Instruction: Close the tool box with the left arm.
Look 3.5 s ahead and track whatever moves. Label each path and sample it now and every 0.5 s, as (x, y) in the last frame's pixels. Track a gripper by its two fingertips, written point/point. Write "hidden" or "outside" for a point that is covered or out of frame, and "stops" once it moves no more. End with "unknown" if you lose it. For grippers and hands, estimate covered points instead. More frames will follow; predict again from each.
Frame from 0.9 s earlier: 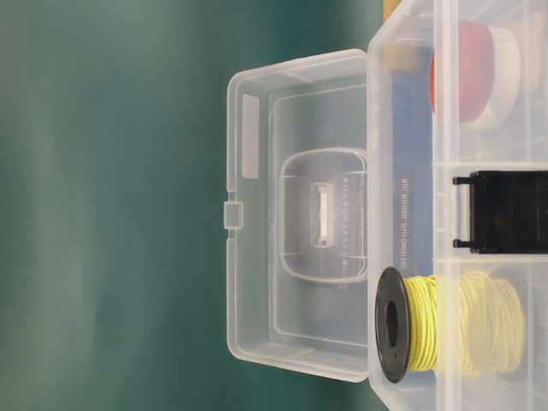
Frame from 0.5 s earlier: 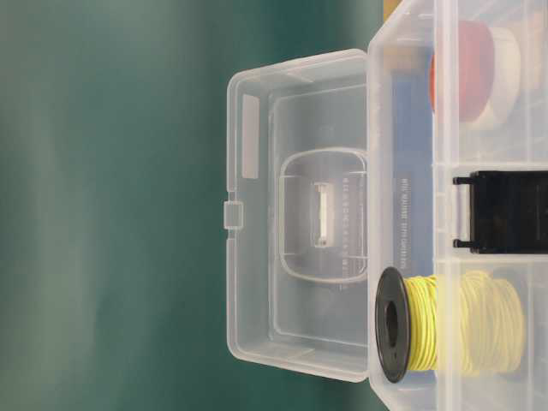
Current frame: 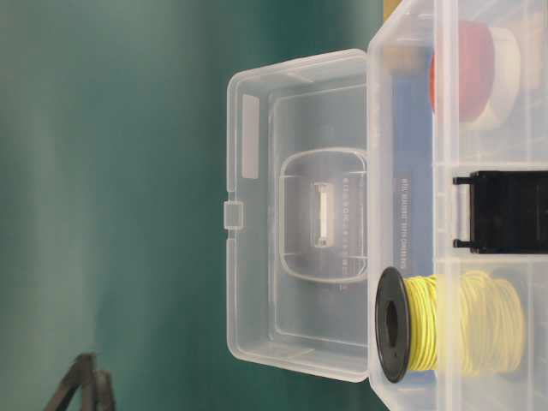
clear plastic toolbox lid: (300, 215) (300, 215) (299, 216) (281, 216) (267, 214) (352, 210) (372, 211) (372, 211)
black robot gripper: (91, 354)/(94, 357) (194, 271)/(198, 275) (256, 253)/(260, 257) (205, 253)/(210, 258) (179, 272)/(188, 280) (212, 361)/(221, 372) (60, 397)/(69, 404) outside

